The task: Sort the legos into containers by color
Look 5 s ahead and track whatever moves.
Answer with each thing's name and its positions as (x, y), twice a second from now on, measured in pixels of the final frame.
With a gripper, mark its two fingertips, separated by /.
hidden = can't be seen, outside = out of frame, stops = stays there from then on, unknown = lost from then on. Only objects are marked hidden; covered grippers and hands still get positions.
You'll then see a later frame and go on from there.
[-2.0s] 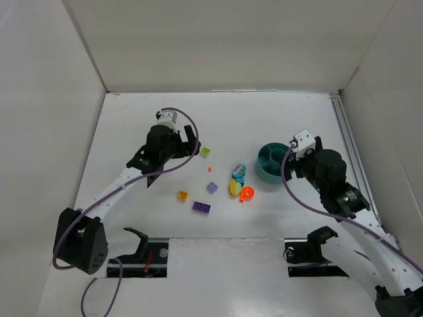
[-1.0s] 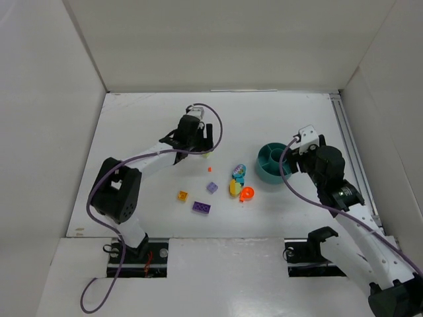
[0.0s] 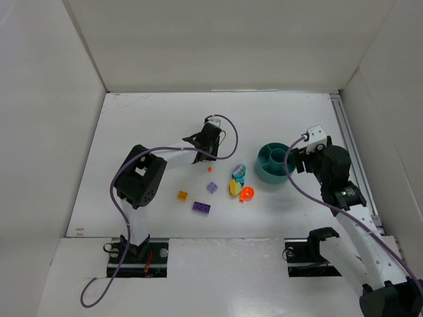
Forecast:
robot's left gripper: (207, 154)/(213, 155) (243, 141)/(249, 144) (261, 147)/(267, 151) (264, 149)/(270, 153) (259, 148)/(274, 158) (231, 166)/(247, 173) (227, 180)/(236, 180) (227, 180)/(234, 180) (230, 182)/(235, 181) (234, 182)/(237, 181) (231, 173)/(234, 173)
robot's right gripper: (297, 154)/(316, 147) (300, 158)/(320, 153) (302, 158)/(322, 153) (302, 158)/(323, 153) (303, 159)/(325, 154) (301, 161)/(322, 155) (301, 161)/(322, 155) (301, 163)/(322, 157) (301, 163)/(322, 157) (301, 162)/(323, 157) (287, 165)/(306, 154)

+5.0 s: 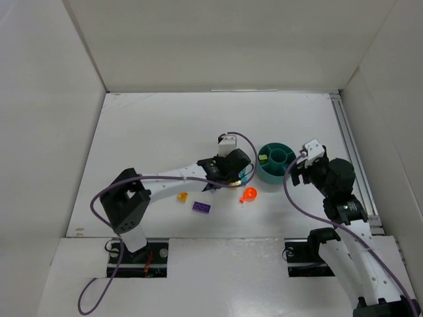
pale green brick: (237, 182) (239, 167) (244, 159) (245, 157) (245, 155) (257, 150) (265, 147) (268, 145) (266, 144) (264, 146) (266, 153)
yellow curved brick: (233, 182) (234, 167) (238, 159) (240, 158) (240, 156) (227, 156) (219, 150) (217, 147) stops
robot's left gripper: (231, 173)/(234, 173) (230, 152)/(233, 153) (236, 149)/(239, 150) (238, 149)/(241, 150) (236, 149)/(239, 150) (219, 150)/(219, 150) (216, 151)/(217, 151) (212, 149)/(234, 151) (209, 147)/(230, 149) (207, 149)/(228, 151) (204, 150)/(225, 151)
robot's right gripper: (287, 165)/(306, 154) (263, 171)/(273, 152) (250, 166)/(256, 144) (241, 164)/(243, 147) (241, 159)/(242, 152) (257, 152)/(258, 145) (263, 151)/(266, 145) (264, 149)/(268, 142) (265, 147)/(268, 140) (259, 149)/(262, 142) (258, 149)/(262, 140)

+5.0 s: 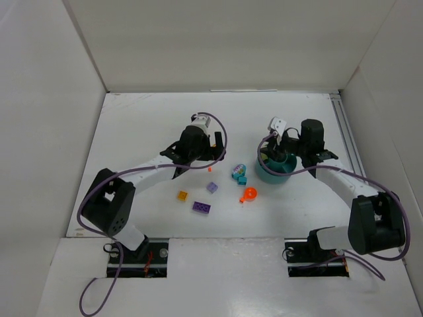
yellow curved brick: (217, 147) hidden hidden hidden hidden (257, 160) (274, 165) hidden hidden (273, 170) (273, 170)
robot's left gripper: (204, 150)/(225, 151) (208, 147)/(228, 151) (207, 148)/(220, 152) (213, 145)/(217, 146) (221, 150)/(225, 152) (259, 158)/(261, 162) (274, 164)/(275, 169) (274, 160)/(275, 171) (269, 154)/(273, 171) (209, 151)/(233, 153) (176, 198)/(197, 187)
robot's right gripper: (258, 149)/(262, 140) (261, 147)/(269, 131) (269, 146)/(280, 129) (269, 148)/(278, 133) (273, 153)/(283, 138) (299, 154)/(315, 144) (317, 154)/(337, 146) (315, 155)/(336, 147) (312, 155)/(333, 147) (300, 160)/(323, 147) (300, 160)/(323, 148)

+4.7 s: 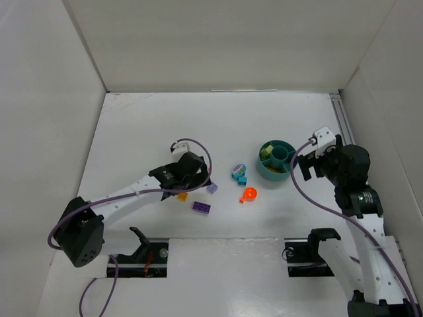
yellow square brick: (182, 196) (182, 196) (183, 196) (191, 198) hidden hidden (274, 167) (274, 167) stops
robot's left gripper: (185, 186)/(208, 180) (176, 199)/(194, 188) (177, 196)/(187, 191) (185, 195)/(192, 192) (214, 165)/(221, 164) (263, 147)/(270, 148) (269, 147)/(276, 147) (271, 146)/(278, 146) (270, 149)/(277, 149) (266, 149)/(280, 149) (234, 140)/(258, 140)
robot's right gripper: (299, 161)/(322, 148) (299, 160)/(322, 148) (300, 160)/(323, 148) (300, 160)/(323, 148) (309, 158)/(335, 148) (328, 157)/(359, 152) (327, 158)/(358, 153) (327, 159)/(358, 153) (327, 159)/(357, 153) (327, 159)/(357, 153) (310, 159)/(335, 147)

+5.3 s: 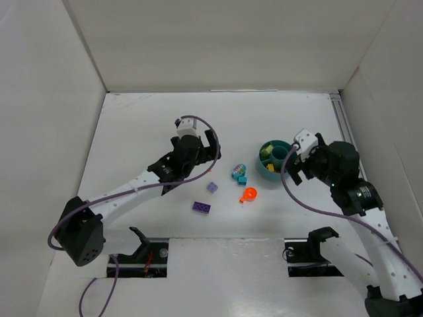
round orange piece: (251, 193) (251, 193) (251, 193) (251, 193) hidden hidden hidden (293, 153) (290, 157) hidden (289, 167)
robot's left gripper: (196, 148)/(219, 145) (174, 169)/(193, 161) (176, 175)/(195, 168) (176, 175)/(195, 168) (175, 175)/(194, 168) (175, 175)/(194, 168) (176, 174)/(195, 168) (178, 175)/(196, 168) (179, 174)/(197, 167) (180, 174)/(199, 168) (181, 175)/(200, 169)
robot's right gripper: (286, 166)/(305, 148) (248, 182)/(260, 162) (245, 197)/(254, 179) (248, 201)/(256, 185) (249, 195)/(254, 186) (253, 186)/(259, 177) (292, 156)/(303, 151) (290, 157)/(300, 151) (286, 160)/(299, 152) (282, 161)/(297, 151) (261, 178)/(272, 163)

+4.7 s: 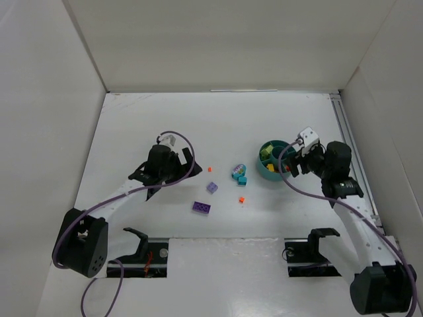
small orange brick: (241, 199) (241, 199) (241, 199) hidden hidden hidden hidden hidden hidden (287, 163) (287, 164)
robot's left gripper: (182, 174)/(201, 169) (181, 176)/(200, 170) (181, 177)/(200, 171) (181, 177)/(200, 171) (181, 177)/(200, 171) (181, 177)/(200, 171) (181, 177)/(200, 171) (187, 171)/(206, 167) (193, 170)/(213, 166) (206, 168)/(221, 167) (205, 170)/(214, 169)
robot's right gripper: (284, 160)/(299, 148) (248, 191)/(255, 176) (242, 200)/(247, 189) (239, 201)/(243, 191) (237, 200)/(240, 190) (237, 197)/(239, 192) (258, 177)/(260, 174) (296, 152)/(300, 150) (290, 155)/(296, 152) (293, 154)/(302, 149) (298, 156)/(309, 150)

